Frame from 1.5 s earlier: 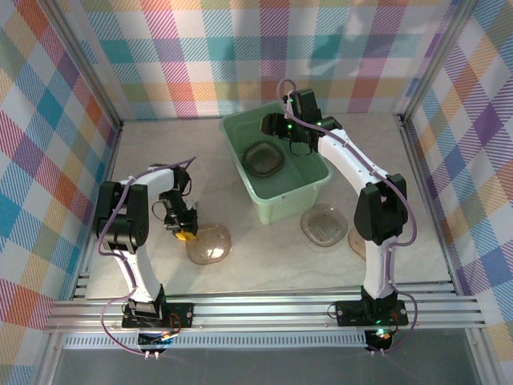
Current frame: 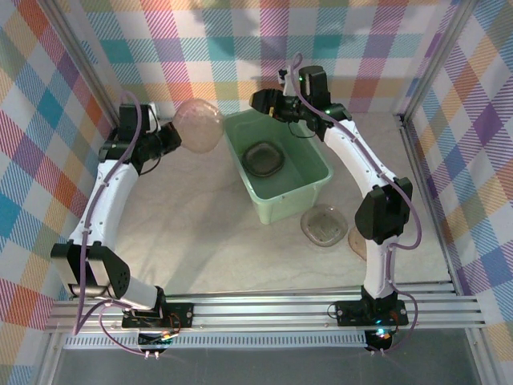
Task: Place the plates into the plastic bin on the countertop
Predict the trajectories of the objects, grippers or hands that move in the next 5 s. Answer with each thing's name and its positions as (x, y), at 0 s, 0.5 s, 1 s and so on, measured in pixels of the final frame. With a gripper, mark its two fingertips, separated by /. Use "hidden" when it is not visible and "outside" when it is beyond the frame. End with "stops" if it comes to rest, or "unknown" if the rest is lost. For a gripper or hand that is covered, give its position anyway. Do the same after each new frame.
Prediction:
amber translucent plate: (198, 126) (210, 112) (222, 99) (227, 94) (233, 93) (236, 96) (243, 99) (251, 102) (268, 124) (269, 145) (266, 153)
robot's left gripper: (176, 138)/(177, 138) (195, 117)/(195, 117) (204, 110)/(204, 110) (207, 109)/(207, 109) (211, 106)/(211, 106) (216, 108)/(216, 108) (218, 111)/(218, 111) (214, 107)/(227, 101) (197, 111)/(214, 105) (183, 127)/(199, 121) (179, 131)/(196, 124)
robot's right gripper: (251, 102)/(262, 106) (239, 113)/(247, 115) (243, 120)/(249, 122) (247, 115)/(252, 117) (248, 112)/(254, 115) (251, 110)/(253, 111) (255, 115)/(255, 115) (264, 119)/(264, 119) (282, 142)/(282, 142) (281, 158)/(281, 158) (276, 164)/(276, 164)

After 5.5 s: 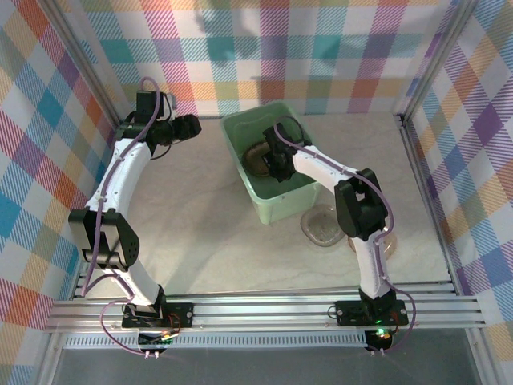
amber translucent plate: (264, 159) (263, 159) (262, 159) (261, 159) (261, 159) (262, 158) (262, 158) (261, 158) (257, 157) (250, 156) (248, 155)
green plastic bin: (275, 162) (275, 162) (275, 162) (275, 162) (275, 162) (275, 162) (275, 162) (272, 161) (264, 160) (249, 159) (242, 158)
dark translucent plate: (263, 159) (263, 159) (263, 159) (263, 159) (263, 159) (263, 159) (263, 159) (261, 159) (257, 158) (250, 157) (248, 155)
robot's left gripper: (179, 133)/(196, 127) (179, 133)/(196, 127) (179, 133)/(196, 127) (181, 133)/(196, 127) (182, 132)/(197, 126) (192, 138)/(206, 132) (206, 179)/(221, 174) (227, 214)/(243, 213) (240, 220)/(255, 220) (251, 226)/(266, 228) (269, 229)/(284, 232)
robot's right gripper: (273, 169)/(273, 169) (273, 172)/(273, 172) (270, 169)/(270, 170) (266, 161)/(272, 173) (262, 145)/(277, 168) (254, 132)/(276, 149) (297, 118)/(324, 131) (303, 141)/(328, 151) (287, 149)/(309, 158) (265, 157)/(285, 165) (264, 154)/(286, 161)

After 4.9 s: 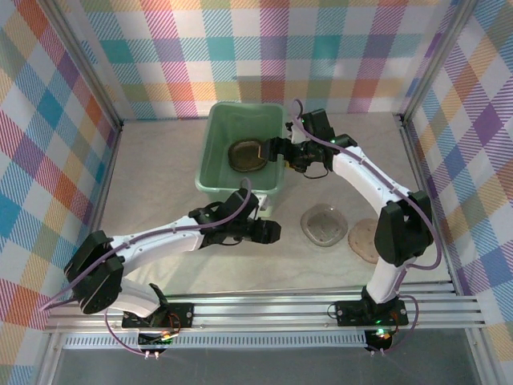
clear gray plate: (324, 225) (324, 225) (324, 225) (324, 225) (324, 225) (324, 227) (324, 231) (323, 235) (321, 235) (332, 218) (312, 175)
robot's left gripper: (264, 230)/(279, 233) (290, 231)/(306, 234) (294, 237)/(311, 238) (299, 233)/(315, 234) (298, 233)/(313, 234) (298, 233)/(308, 234) (298, 233)/(302, 233) (301, 232)/(302, 232) (301, 229)/(301, 229) (312, 209)/(312, 209) (291, 166)/(292, 166)
robot's right gripper: (260, 156)/(280, 164) (299, 138)/(326, 143) (315, 163)/(342, 169) (318, 169)/(345, 176) (319, 171)/(346, 178) (319, 171)/(345, 179) (320, 174)/(347, 182) (323, 174)/(349, 183) (328, 172)/(353, 183) (343, 157)/(368, 171) (341, 137)/(368, 143)

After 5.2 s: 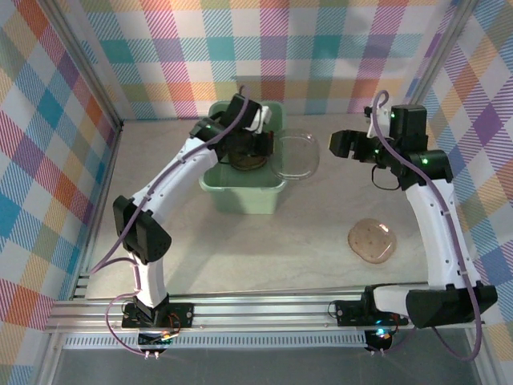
amber translucent plate: (248, 153) (248, 153) (248, 153) (248, 153) (248, 153) (248, 153) (248, 153) (250, 154) (257, 155) stops
clear gray plate: (293, 154) (282, 144) (284, 145) (285, 146) (285, 133) (278, 122) (256, 120) (252, 115) (256, 129) (261, 140) (259, 150)
green plastic bin: (244, 157) (244, 157) (244, 157) (244, 157) (244, 157) (244, 157) (244, 157) (252, 157) (268, 157) stops
dark translucent plate: (248, 154) (248, 154) (248, 154) (248, 154) (248, 154) (248, 154) (248, 154) (250, 155) (257, 156) stops
robot's left gripper: (272, 149)/(272, 149) (260, 139)/(260, 139) (261, 140)/(261, 140) (262, 140)/(262, 140) (251, 133)/(266, 133) (184, 127)/(199, 120) (182, 171)/(193, 165) (208, 182)/(217, 178) (229, 187)/(237, 183) (214, 184)/(224, 180) (199, 179)/(209, 175)
robot's right gripper: (333, 141)/(355, 143) (309, 147)/(319, 149) (305, 146)/(312, 147) (306, 147)/(309, 148) (308, 140)/(308, 140) (299, 131)/(299, 131) (271, 133)/(271, 133) (267, 129)/(267, 129) (271, 140)/(271, 140) (273, 149)/(273, 149) (269, 155)/(269, 155)

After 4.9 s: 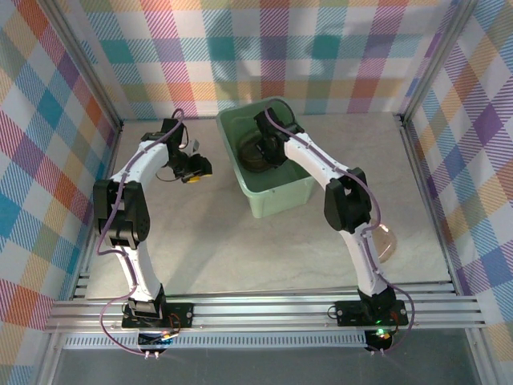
robot's right gripper: (270, 155)/(270, 155) (270, 156)/(270, 156) (267, 157)/(271, 162) (258, 144)/(275, 164) (252, 123)/(278, 139) (336, 158)/(358, 175) (345, 200)/(360, 212) (345, 213)/(358, 222) (348, 223)/(360, 231) (350, 225)/(359, 230) (352, 223)/(358, 226)

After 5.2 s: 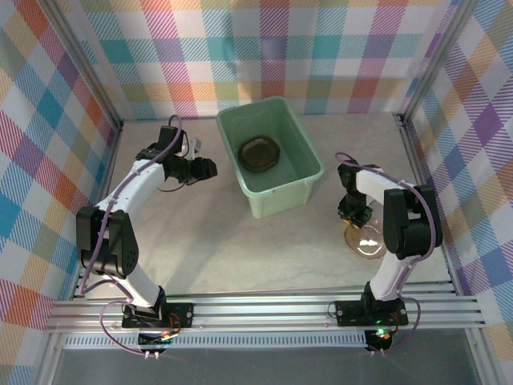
amber translucent plate: (368, 237) (374, 236) (353, 194) (333, 152) (319, 126) (314, 125) (309, 124) (305, 124) (307, 124) (311, 130) (294, 117)
robot's left gripper: (206, 177)/(216, 174) (207, 175)/(217, 172) (202, 158)/(213, 155) (236, 132)/(248, 133) (279, 127)/(291, 134) (295, 133)/(308, 144) (298, 130)/(308, 137) (296, 128)/(301, 131) (296, 127)/(297, 127) (300, 132)/(300, 132) (281, 115)/(282, 116)
robot's right gripper: (352, 223)/(357, 225) (357, 220)/(357, 221) (360, 180)/(360, 180) (343, 113)/(343, 113) (310, 98)/(310, 98) (310, 100)/(310, 100) (308, 99)/(308, 99) (308, 103)/(308, 103) (308, 106)/(311, 111) (298, 105)/(316, 125) (305, 109)/(329, 116)

